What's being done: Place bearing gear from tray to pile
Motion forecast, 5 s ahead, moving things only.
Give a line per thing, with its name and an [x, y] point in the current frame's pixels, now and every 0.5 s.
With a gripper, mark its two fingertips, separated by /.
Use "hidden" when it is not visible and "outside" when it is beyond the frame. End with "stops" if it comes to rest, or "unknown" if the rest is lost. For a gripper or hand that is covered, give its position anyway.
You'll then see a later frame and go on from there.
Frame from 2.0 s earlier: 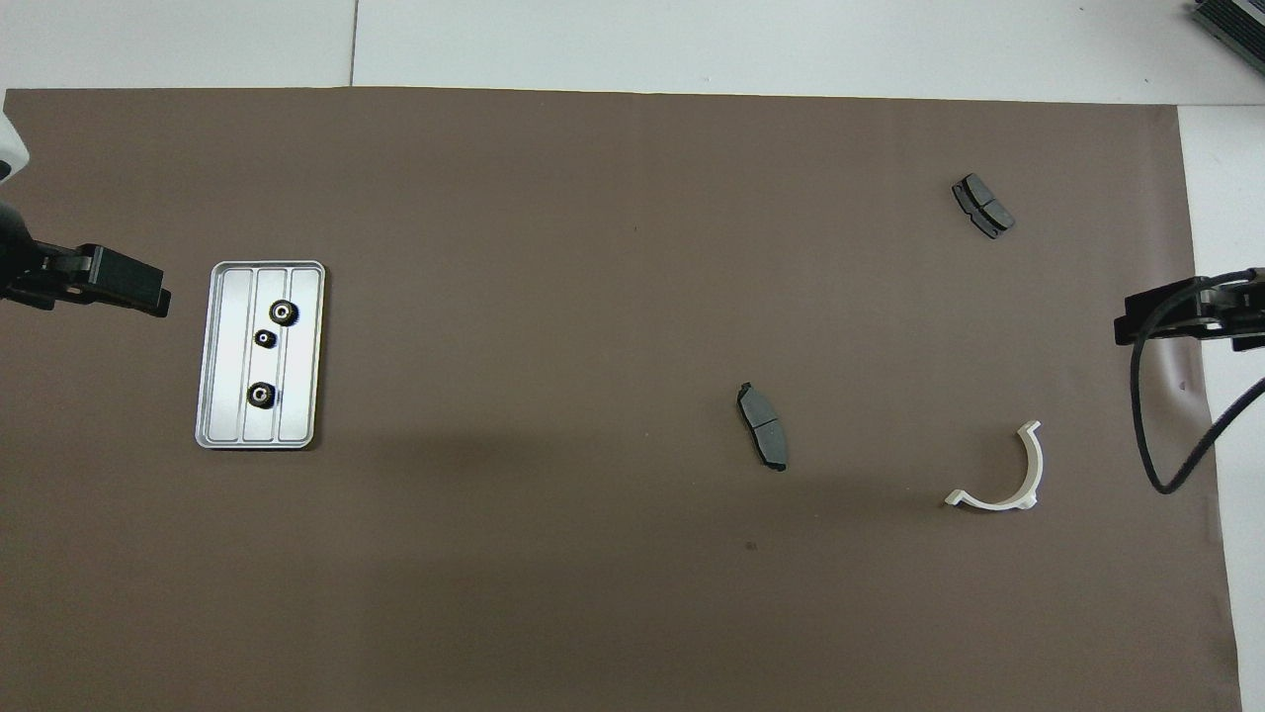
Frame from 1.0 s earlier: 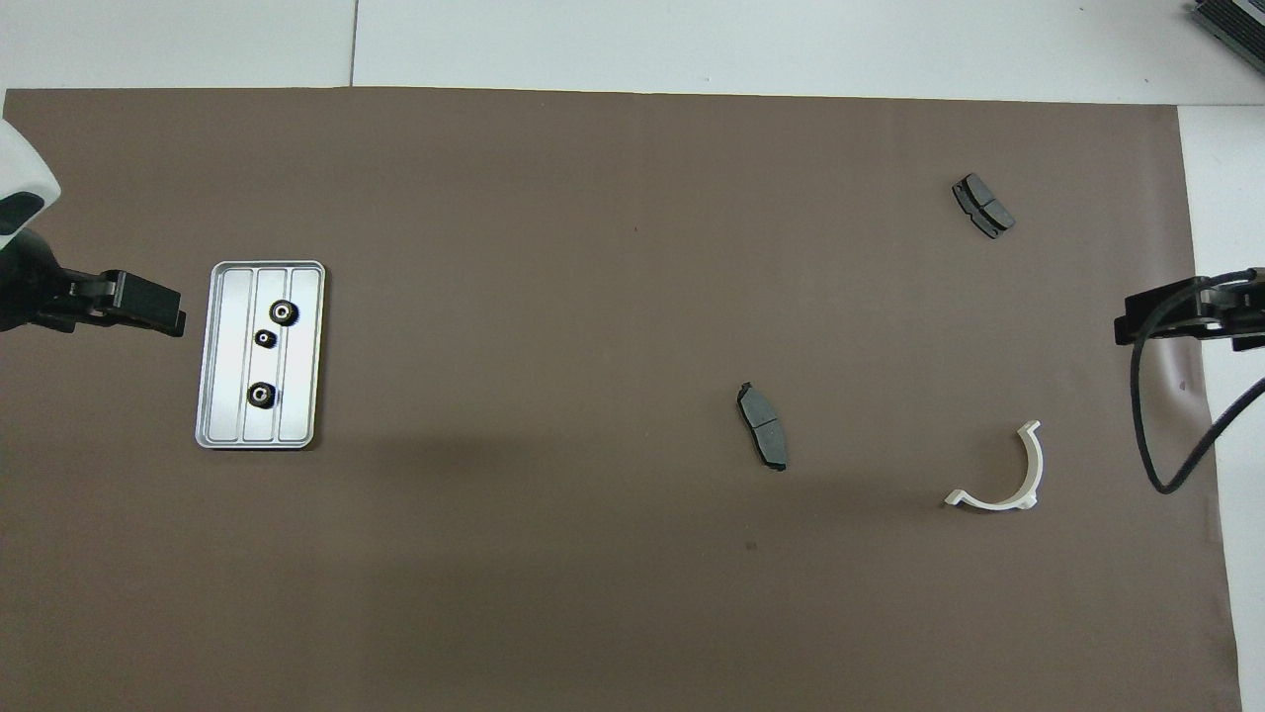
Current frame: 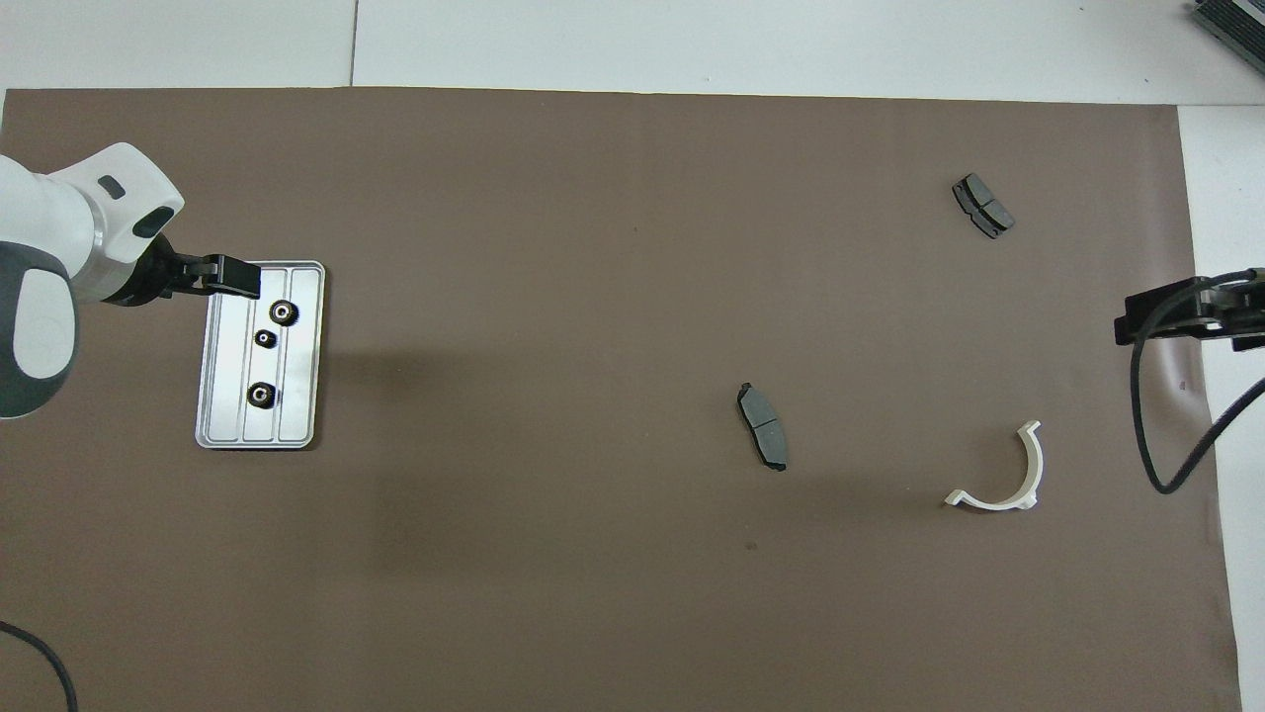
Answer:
black bearing gear: [285, 312] [285, 312] [285, 312] [285, 312] [285, 312] [285, 312] [285, 312] [302, 306] [369, 281] [494, 297] hidden
robot's left gripper: [247, 283]/[165, 283] [281, 276]/[207, 268] [286, 282]/[225, 274] [283, 294]/[234, 289] [290, 301]/[242, 295] [297, 311]/[253, 305] [294, 309]/[264, 305] [288, 304]/[263, 301] [326, 275]/[300, 275] [494, 307]/[468, 313] [595, 349]/[569, 355]

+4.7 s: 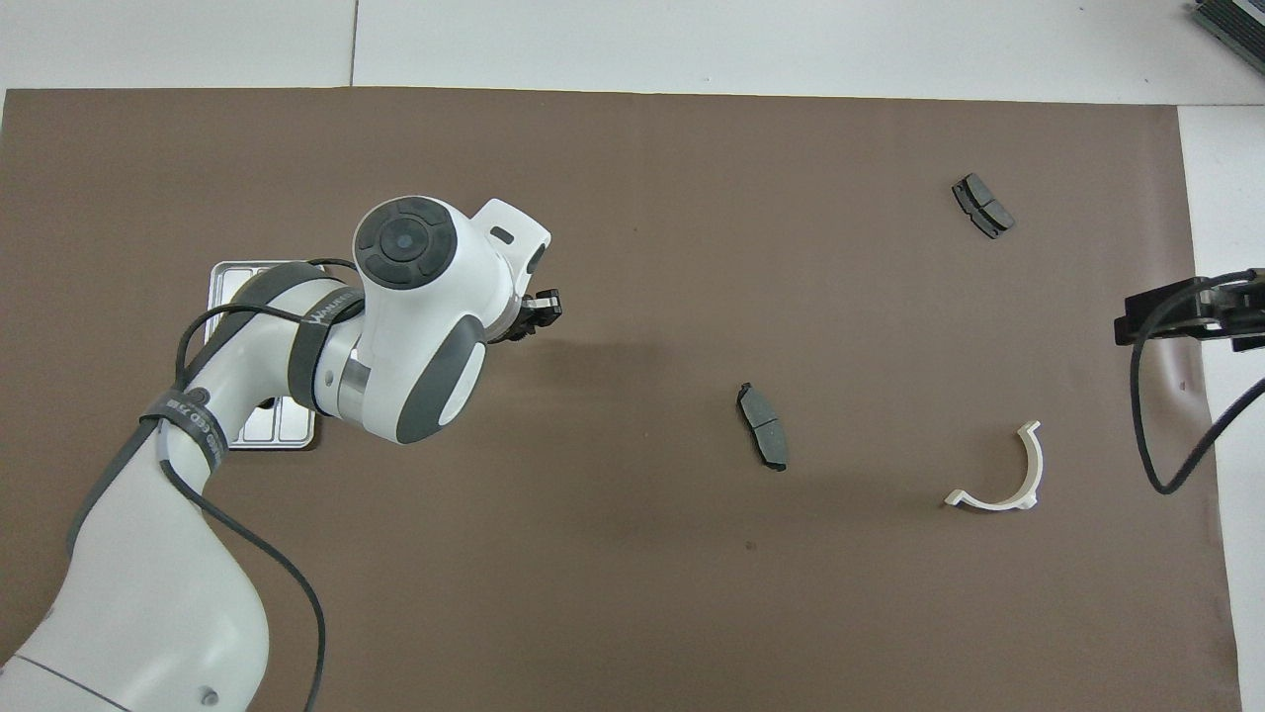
black bearing gear: [544, 309] hidden hidden [625, 356] [625, 356] [625, 356] [625, 356] [625, 356] hidden hidden hidden
robot's left gripper: [530, 322]/[504, 327] [616, 342]/[590, 349] [649, 334]/[611, 342] [623, 302]/[559, 320] [438, 262]/[369, 272] [333, 300]/[265, 295] [281, 301]/[216, 297] [284, 327]/[224, 324] [281, 331]/[234, 330] [272, 331]/[246, 330] [268, 331]/[250, 330]
robot's right gripper: [1238, 334]/[1127, 329] [1238, 334]/[1127, 329] [1238, 334]/[1127, 329] [1238, 334]/[1127, 329] [1238, 334]/[1127, 329] [1238, 334]/[1127, 329] [1240, 334]/[1129, 329] [1086, 324]/[983, 323] [766, 326]/[686, 320] [670, 356]/[600, 354] [669, 352]/[604, 351]

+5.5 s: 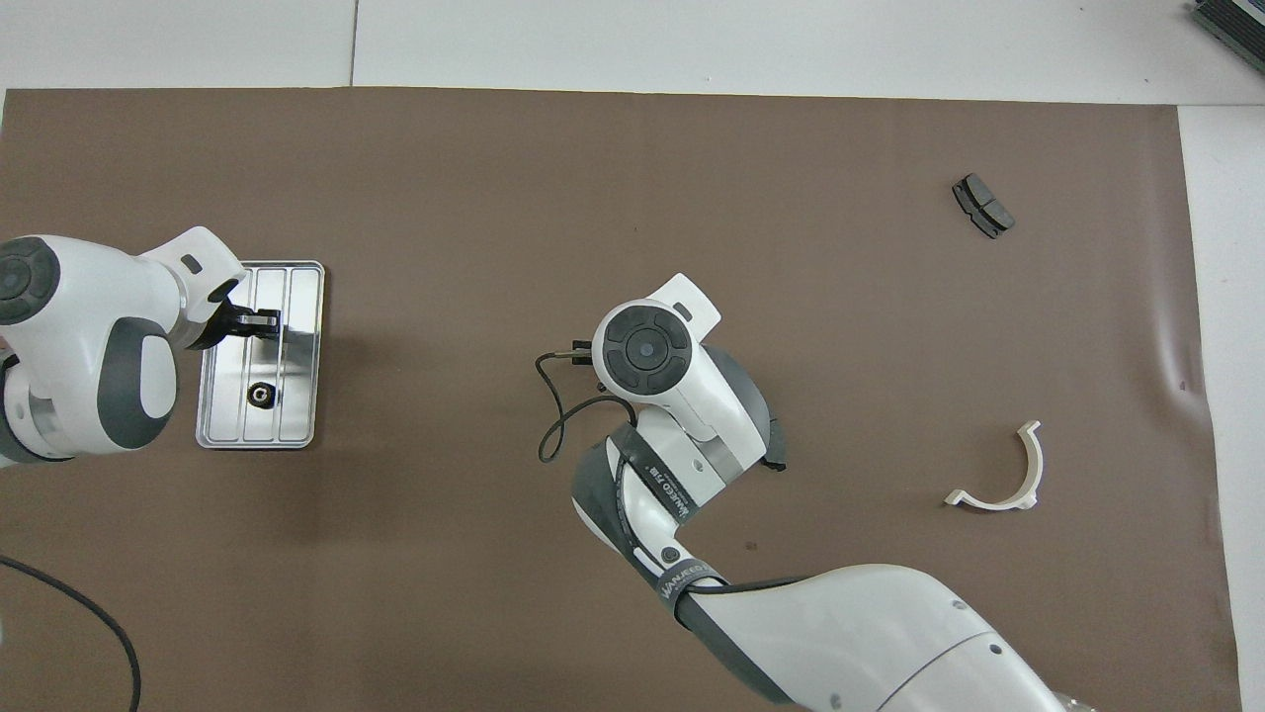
small black bearing gear: [263, 326] [302, 295] [338, 289] [356, 287] [490, 303] hidden [609, 374] [609, 374] [609, 374] [609, 374] hidden
robot's left gripper: [265, 322]/[247, 321] [293, 293]/[275, 293] [337, 293]/[319, 295] [342, 293]/[324, 295] [470, 307]/[451, 309] [596, 341]/[578, 343] [624, 346]/[579, 349] [529, 295]/[465, 304] [346, 298]/[281, 300] [296, 349]/[235, 347] [270, 379]/[210, 378]
robot's right gripper: [660, 353]/[611, 352] [654, 351]/[610, 349] [644, 351]/[616, 351] [650, 342]/[625, 341] [843, 264]/[814, 263] [985, 277]/[958, 278] [976, 281]/[952, 280] [984, 278]/[941, 276] [917, 273]/[846, 269] [736, 337]/[663, 329] [658, 357]/[590, 349]

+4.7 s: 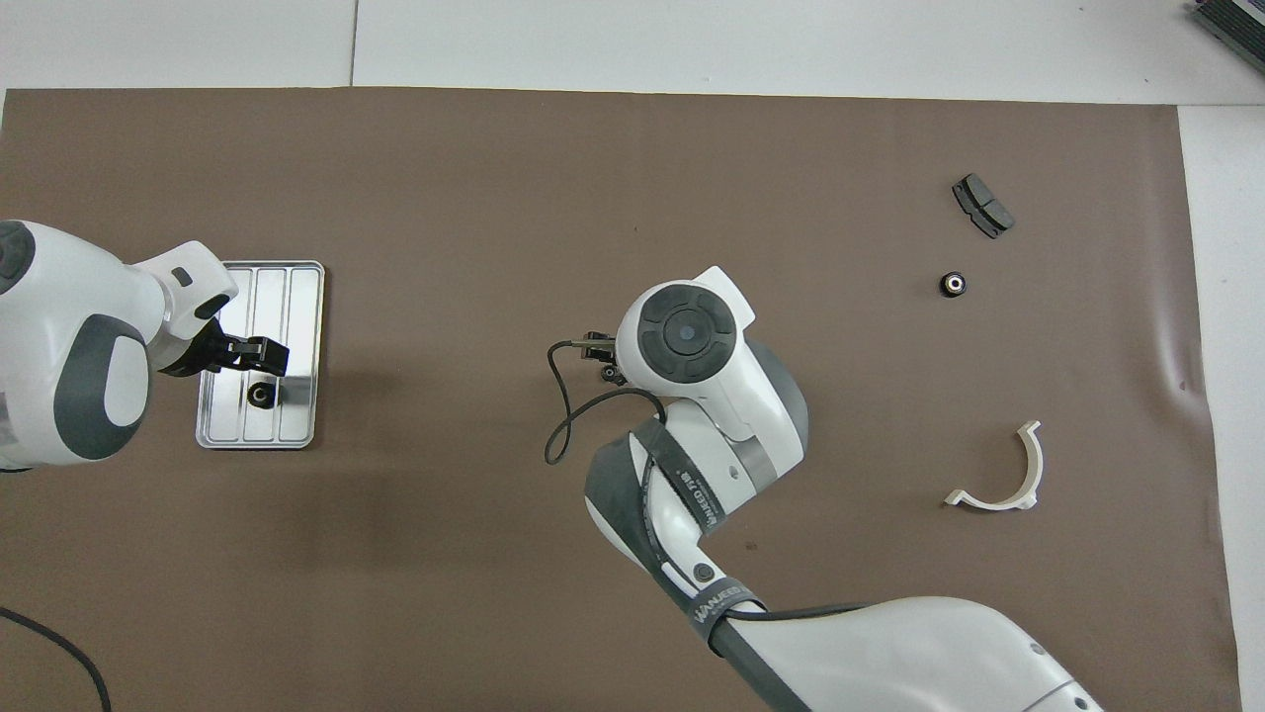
black bearing gear: [261, 396] [261, 396] [261, 396] [261, 396] [263, 394] [265, 394] [261, 374] [309, 338] [434, 334] hidden [627, 374]
robot's left gripper: [273, 363]/[213, 361] [273, 386]/[213, 386] [289, 384]/[231, 388] [289, 388]/[238, 391] [282, 389]/[242, 392] [275, 390]/[248, 393] [271, 382]/[244, 384] [293, 329]/[264, 333] [418, 339]/[390, 345] [575, 359]/[549, 366] [633, 357]/[602, 365]
robot's right gripper: [682, 359]/[611, 350] [646, 361]/[579, 354] [636, 368]/[592, 364] [634, 370]/[592, 366] [628, 377]/[586, 373] [627, 376]/[588, 373] [619, 374]/[596, 372] [616, 373]/[599, 372] [713, 316]/[695, 313] [895, 259]/[876, 257] [893, 244]/[876, 241]

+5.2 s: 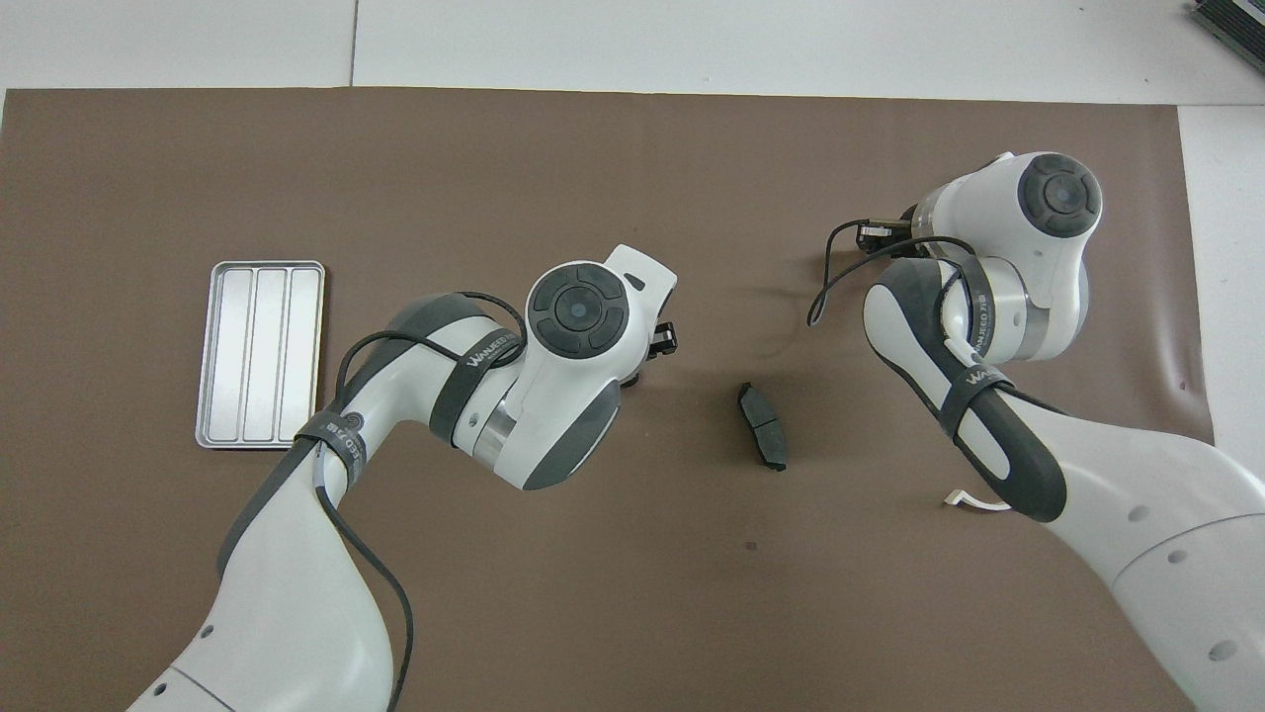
robot's left gripper: [641, 344]/[585, 359] [471, 262]/[399, 284] [223, 271]/[134, 292] [150, 306]/[39, 329] [155, 310]/[45, 332] [161, 308]/[52, 329] [172, 303]/[66, 324] stops
robot's right gripper: [896, 246]/[874, 243] [900, 238]/[833, 231] [739, 298]/[668, 289] [655, 375]/[586, 372] [657, 375]/[590, 374] [667, 374]/[600, 373] [662, 375]/[606, 375] [649, 374]/[616, 373] [645, 374]/[619, 374] [717, 331]/[691, 328] [903, 299]/[875, 300]

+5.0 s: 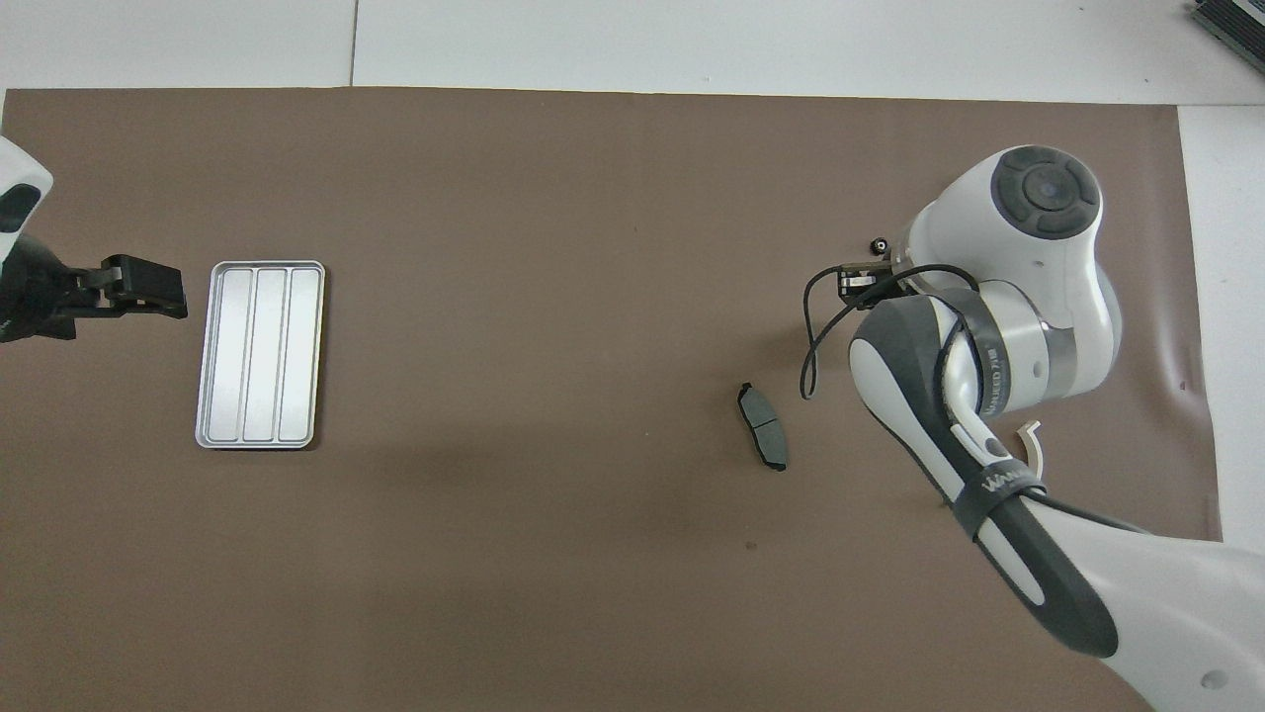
robot's right gripper: [890, 298]/[862, 298] [956, 332]/[930, 334] [939, 346]/[914, 348] [979, 303]/[908, 304] [1065, 274]/[982, 267] [1210, 322]/[1114, 312] outside/[1173, 329] [1252, 352]/[1142, 341] [1250, 364]/[1139, 355] [1232, 370]/[1122, 363] [1236, 370]/[1125, 363]

